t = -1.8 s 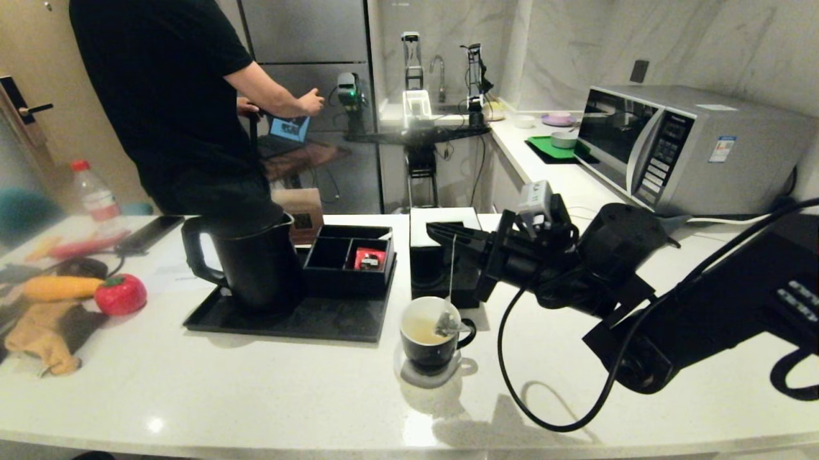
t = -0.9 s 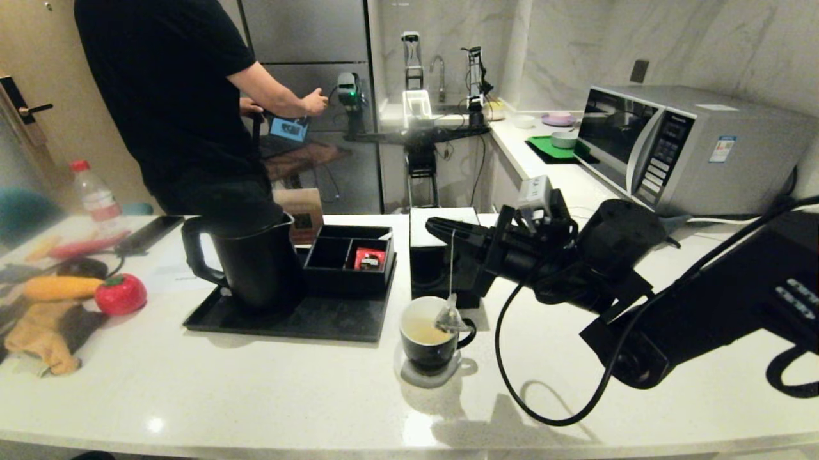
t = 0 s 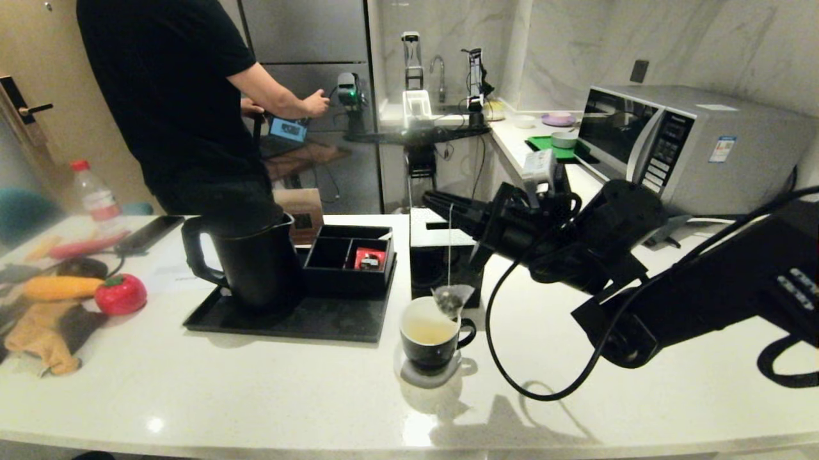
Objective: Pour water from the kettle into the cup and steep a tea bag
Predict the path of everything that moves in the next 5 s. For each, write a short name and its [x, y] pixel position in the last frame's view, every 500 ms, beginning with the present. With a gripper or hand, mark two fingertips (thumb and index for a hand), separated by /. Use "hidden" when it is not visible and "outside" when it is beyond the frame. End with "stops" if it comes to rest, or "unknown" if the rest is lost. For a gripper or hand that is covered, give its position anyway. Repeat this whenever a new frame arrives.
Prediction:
tea bag with string: [449, 300] [451, 266] [455, 228] [457, 213] [464, 214] [462, 216] [451, 217] [447, 221] stops
human hand on the right: [321, 91]/[329, 100] [319, 89]/[327, 99] [318, 86]/[324, 96] [309, 80]/[315, 89] [299, 75]/[306, 83] [299, 76]/[306, 84] [304, 78]/[310, 84] [307, 77]/[313, 84] [308, 75]/[315, 83] [307, 73]/[314, 81] [286, 79]/[296, 88]
human hand on the left: [256, 103]/[264, 110] [254, 103]/[262, 110] [252, 102]/[259, 109] outside [247, 100]/[255, 105] [251, 100]/[258, 106] [261, 101]/[270, 108] [264, 102]/[273, 109] [264, 102]/[273, 108] [262, 101]/[270, 107] [239, 109]/[247, 115]
robot's right gripper: [426, 189]/[427, 188] [432, 150]/[433, 149] [441, 111]/[442, 110] [444, 102]/[445, 101] [456, 117]/[456, 117] [453, 124]/[454, 123] [438, 131]/[438, 130] [434, 143]/[435, 142] [433, 155]/[434, 155] [439, 163]/[439, 162] [454, 158]/[455, 157]

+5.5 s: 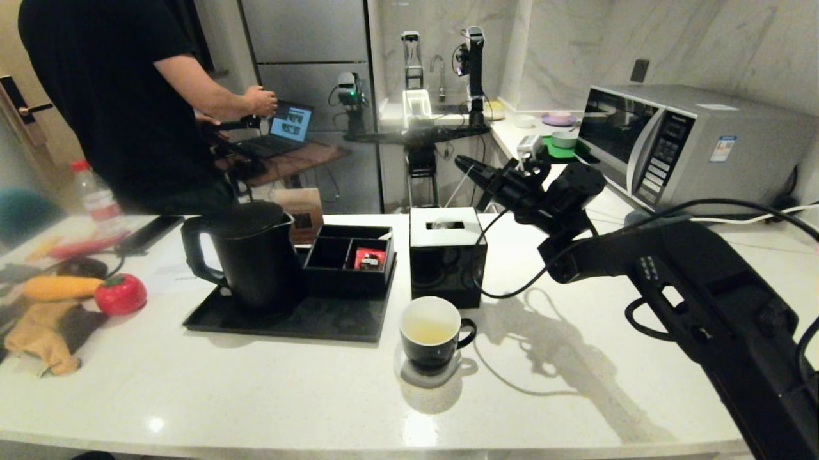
human hand on the right: [262, 87]/[275, 96] [265, 101]/[275, 112] [267, 115]/[275, 128] [271, 117]/[279, 129] outside outside outside outside outside outside [249, 142]/[258, 139]
human hand on the left: [212, 119]/[220, 124] outside outside outside outside outside [238, 123]/[250, 120] [245, 126]/[257, 120] [247, 128]/[258, 121] outside outside
robot's right gripper: [457, 153]/[458, 152] [458, 147]/[459, 147] [459, 143]/[460, 143] [468, 145]/[468, 144] [457, 162]/[458, 161] [453, 166]/[454, 166] [443, 171]/[462, 158] [440, 175]/[469, 151] [466, 165]/[501, 135] [480, 175]/[516, 142] [481, 198]/[516, 164]

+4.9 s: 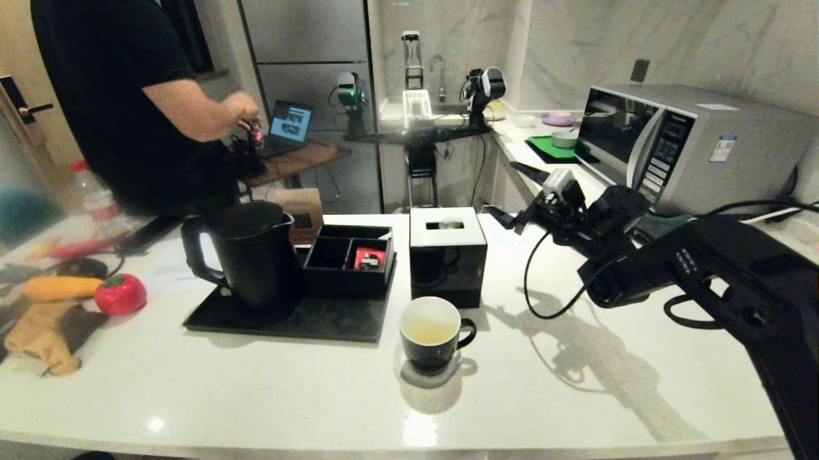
human hand on the right: [250, 121]/[260, 118] [246, 198]/[254, 197] [201, 213]/[193, 218] [198, 213]/[185, 218] [200, 213]/[187, 218] [200, 213]/[189, 218] [201, 213]/[191, 218] [201, 213]/[191, 218] [201, 213]/[191, 218] [201, 213]/[192, 218] [213, 185]/[213, 196]
robot's right gripper: [480, 193]/[516, 159] [483, 210]/[517, 176] [481, 221]/[515, 187] [480, 239]/[510, 204] [478, 251]/[507, 215] [478, 257]/[506, 222] [482, 259]/[511, 223] [497, 259]/[526, 225] [526, 233]/[536, 222] [527, 210]/[528, 209] [513, 177]/[514, 176]

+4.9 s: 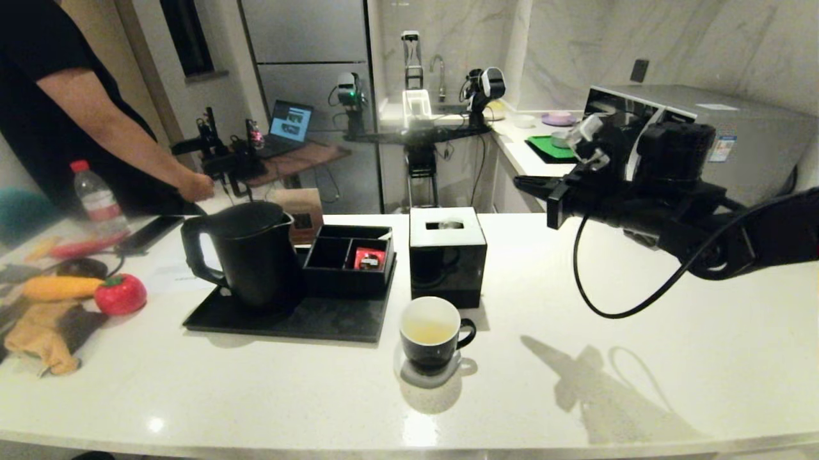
human hand on the right: [211, 184]/[211, 194] [226, 195]/[226, 207] [206, 203]/[203, 214] [209, 189]/[205, 200] [228, 183]/[224, 195] [257, 190]/[252, 200] [264, 191]/[260, 202] [261, 190]/[257, 201] [259, 183]/[258, 194] [263, 159]/[263, 171] [267, 135]/[269, 147]
robot's right gripper: [515, 178]/[516, 178] [499, 162]/[500, 161] [483, 170]/[484, 170] [461, 190]/[462, 190] [462, 201]/[463, 201] [457, 203]/[458, 203] [452, 215]/[453, 215] [450, 219]/[451, 218] [445, 222]/[446, 222] [445, 219]/[446, 219] [450, 196]/[451, 195]

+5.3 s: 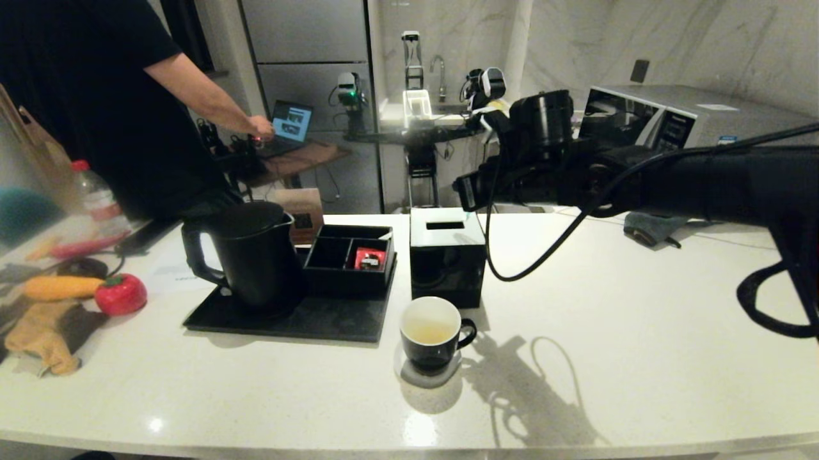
human hand on the right: [269, 123]/[273, 134] [265, 119]/[269, 131] [265, 120]/[269, 133] [265, 125]/[270, 137] [265, 129]/[270, 141] [257, 118]/[264, 128] [254, 97]/[261, 104] [267, 95]/[272, 105] [277, 102]/[283, 113] [284, 109]/[288, 119] [287, 117]/[295, 121]
human hand on the left: outside outside outside outside outside outside [210, 133]/[217, 144] [213, 124]/[221, 133] [218, 120]/[226, 127] outside outside
robot's right gripper: [457, 183]/[459, 182] [492, 181]/[493, 180] [500, 188]/[501, 188] [484, 201]/[485, 200] [478, 210]/[479, 210] [473, 212]/[474, 212] [471, 212]/[472, 212] [468, 213]/[469, 213] [460, 214]/[461, 214] [462, 210]/[463, 210] [478, 211]/[479, 211]

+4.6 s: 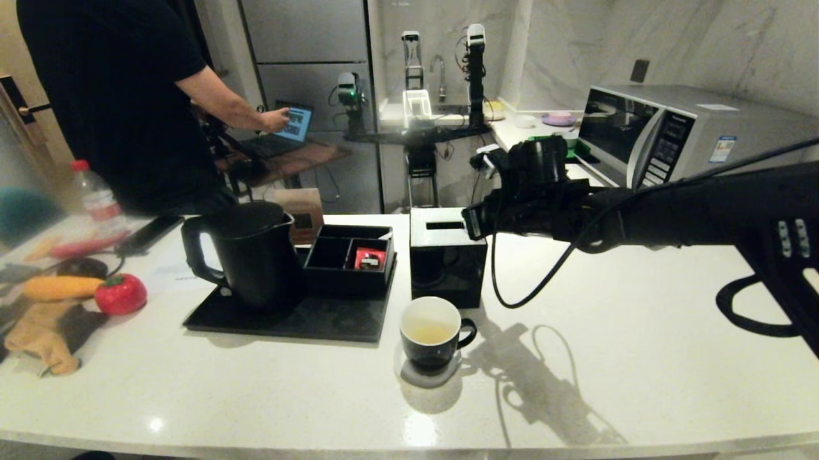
human hand on the right: [285, 110]/[289, 120] [288, 118]/[296, 121] [289, 123]/[298, 123] [290, 125]/[299, 124] [290, 127]/[299, 125] [290, 129]/[299, 127] [286, 130]/[295, 128] [282, 131]/[291, 131] [281, 131]/[289, 133] [282, 129]/[291, 131] [283, 125]/[293, 126]

